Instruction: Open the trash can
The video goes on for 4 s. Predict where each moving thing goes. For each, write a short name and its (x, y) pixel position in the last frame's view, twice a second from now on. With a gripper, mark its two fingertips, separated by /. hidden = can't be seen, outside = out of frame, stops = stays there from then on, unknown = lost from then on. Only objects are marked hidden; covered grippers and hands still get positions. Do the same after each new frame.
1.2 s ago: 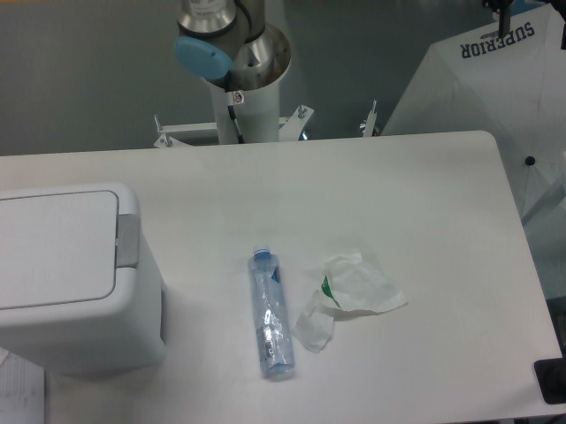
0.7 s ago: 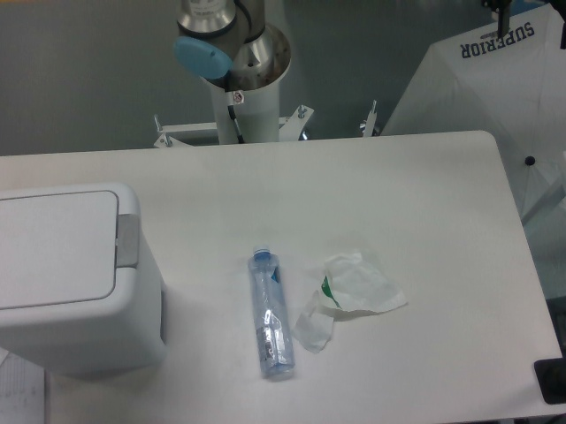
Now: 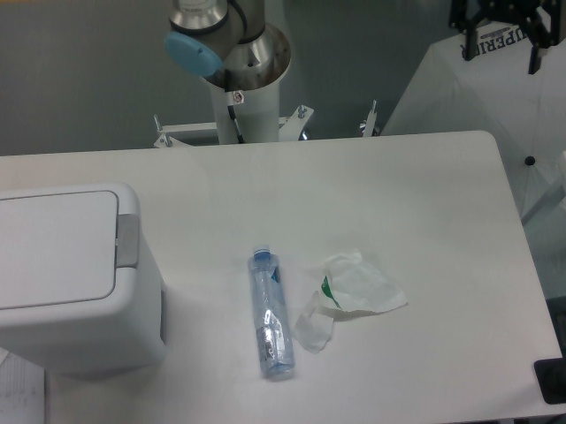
white trash can lid: (55, 249) (55, 249) (55, 249) (55, 249) (55, 249) (55, 249) (55, 249) (55, 249) (14, 172)
gripper: (538, 70)/(476, 59) (506, 81)/(440, 73) (476, 98)/(408, 91) (420, 127)/(352, 123) (316, 210)/(245, 206) (238, 250)/(167, 246) (201, 256)/(132, 251) stops

